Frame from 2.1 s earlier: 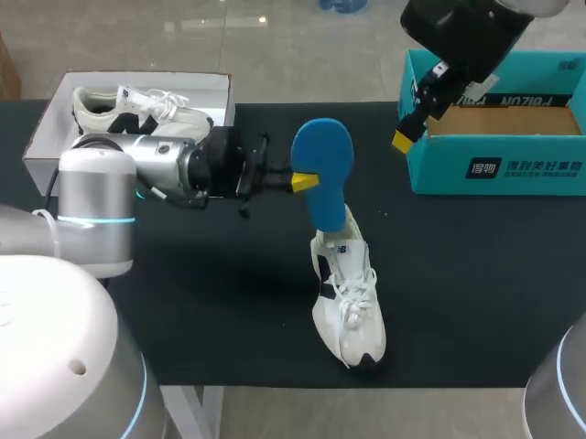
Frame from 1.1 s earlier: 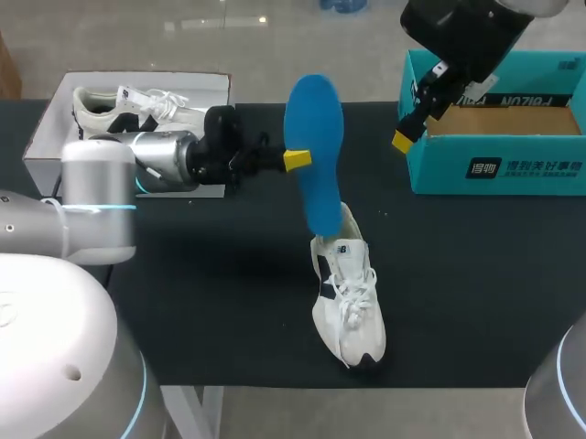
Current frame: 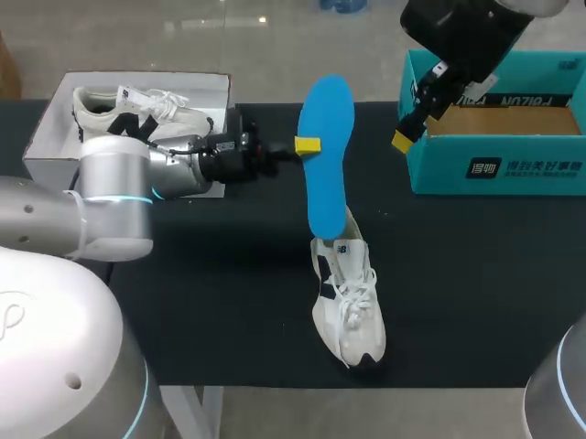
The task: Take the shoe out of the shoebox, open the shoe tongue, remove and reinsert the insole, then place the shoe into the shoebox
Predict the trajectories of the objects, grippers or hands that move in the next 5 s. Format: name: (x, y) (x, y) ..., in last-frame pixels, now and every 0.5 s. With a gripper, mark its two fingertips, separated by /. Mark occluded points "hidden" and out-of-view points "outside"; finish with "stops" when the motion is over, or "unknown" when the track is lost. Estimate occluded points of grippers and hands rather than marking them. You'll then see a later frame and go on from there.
blue and black insole: (326, 153) (327, 154) (327, 154) (328, 149) (324, 140) (306, 135) (318, 134) (322, 130) (327, 116) (316, 148) (310, 168)
robot's left gripper: (321, 147)/(320, 146) (321, 148)/(321, 147) (321, 148)/(321, 147) (321, 148)/(321, 147) (321, 136)/(320, 136) (298, 138)/(298, 139) (312, 141)/(312, 142) (311, 140)/(311, 142) (323, 114)/(323, 115) (298, 146)/(298, 148) (306, 162)/(305, 164)
robot's right gripper: (401, 151)/(430, 122) (406, 151)/(441, 123) (375, 154)/(411, 127) stops

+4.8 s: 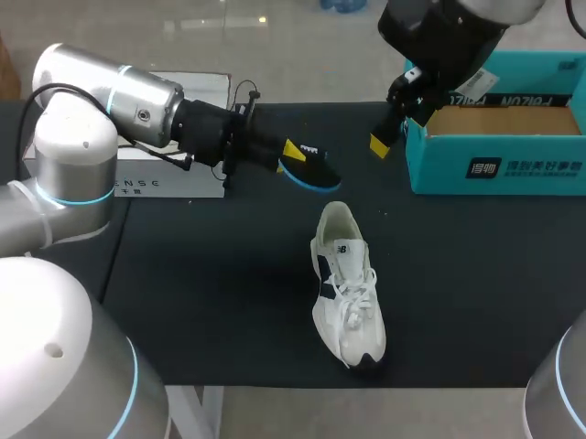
blue and black insole: (309, 167) (311, 171) (311, 181) (288, 199) (301, 188) (323, 162) (331, 151) stops
robot's left gripper: (304, 163)/(303, 165) (304, 164)/(303, 166) (307, 172)/(306, 174) (286, 191)/(285, 192) (296, 182)/(296, 184) (324, 151)/(323, 152) stops
robot's right gripper: (379, 155)/(415, 128) (379, 155)/(415, 128) (379, 155)/(415, 128) (379, 155)/(415, 128) (379, 155)/(415, 128) (379, 155)/(415, 128) (379, 155)/(415, 128) (387, 152)/(419, 129) (421, 154)/(440, 139) (402, 143)/(417, 139) (367, 147)/(376, 145)

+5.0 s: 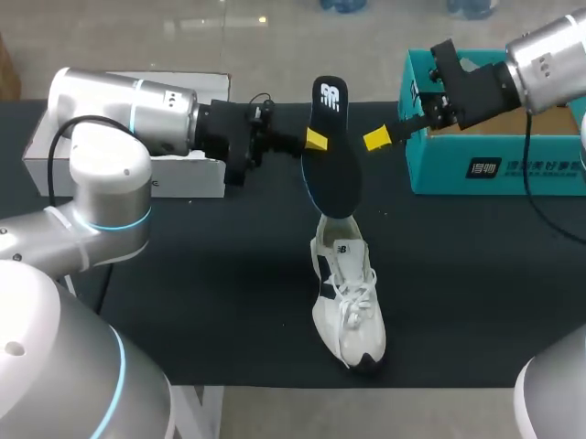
robot's left gripper: (326, 148)/(326, 149) (326, 148)/(326, 149) (326, 148)/(325, 149) (326, 148)/(325, 148) (325, 147)/(324, 148) (326, 148)/(325, 149) (326, 148)/(325, 149) (325, 149)/(325, 150) (317, 143)/(308, 164) (293, 134)/(276, 180) (295, 133)/(277, 179)
robot's right gripper: (367, 147)/(376, 145) (356, 154)/(363, 154) (340, 147)/(345, 149) (340, 148)/(341, 149) (338, 145)/(339, 145) (340, 144)/(340, 144) (337, 146)/(337, 145) (333, 144)/(333, 144) (337, 148)/(337, 148) stops

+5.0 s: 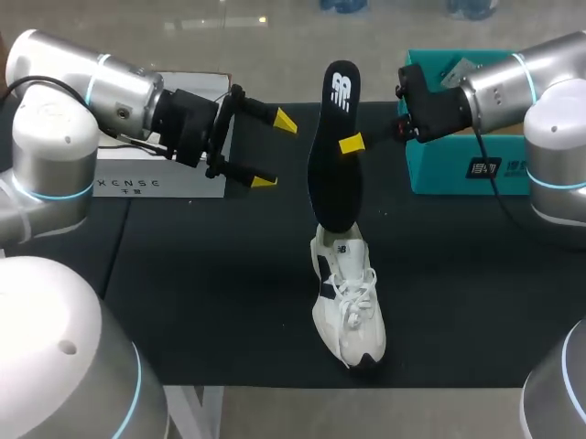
blue and black insole: (336, 150) (336, 150) (336, 150) (336, 150) (336, 150) (336, 150) (337, 153) (340, 162) (342, 170) (344, 175) (346, 180)
robot's left gripper: (295, 133)/(277, 179) (281, 133)/(263, 181) (259, 157)/(234, 203) (251, 170)/(225, 211) (249, 174)/(225, 212) (220, 199)/(203, 236) (216, 204)/(199, 241) stops
robot's right gripper: (341, 150)/(341, 150) (341, 150)/(341, 150) (341, 150)/(341, 150) (341, 150)/(341, 150) (341, 150)/(341, 150) (341, 150)/(341, 150) (343, 153)/(343, 152) (350, 150)/(350, 149) (347, 166)/(347, 165) (344, 183)/(344, 183) (351, 174)/(351, 174)

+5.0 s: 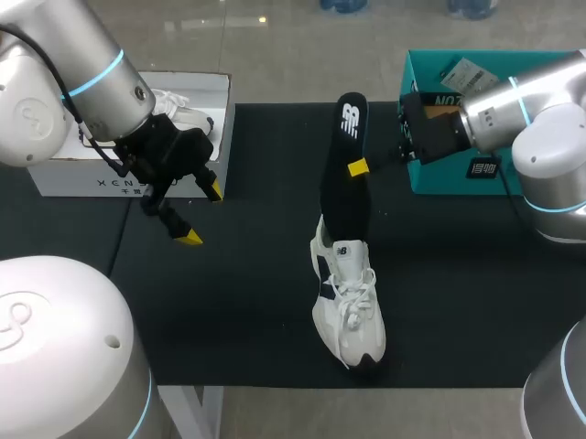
blue and black insole: (346, 180) (344, 185) (344, 209) (340, 233) (347, 229) (346, 230) (344, 237) (343, 252) (343, 252) (346, 261) (348, 270)
robot's right gripper: (351, 174)/(351, 174) (348, 178)/(348, 177) (348, 203)/(348, 203) (341, 229)/(342, 229) (338, 220)/(346, 219) (338, 211)/(345, 209) (343, 216)/(343, 216) (338, 232)/(340, 232) (339, 216)/(342, 216) (340, 233)/(340, 233) (341, 239)/(346, 239)

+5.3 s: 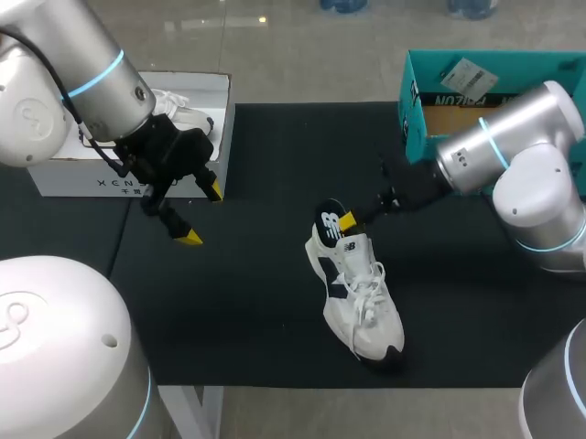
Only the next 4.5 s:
blue and black insole: (350, 275) (351, 282) (354, 287) (354, 287) (353, 287) (353, 287) (353, 288) (354, 290) stops
robot's right gripper: (341, 229)/(345, 228) (341, 233)/(342, 233) (345, 251)/(346, 251) (339, 229)/(350, 229) (342, 216)/(369, 216) (334, 219)/(362, 214) (334, 229)/(337, 229) (329, 247)/(329, 247) (331, 257)/(331, 257) (351, 246)/(351, 246)

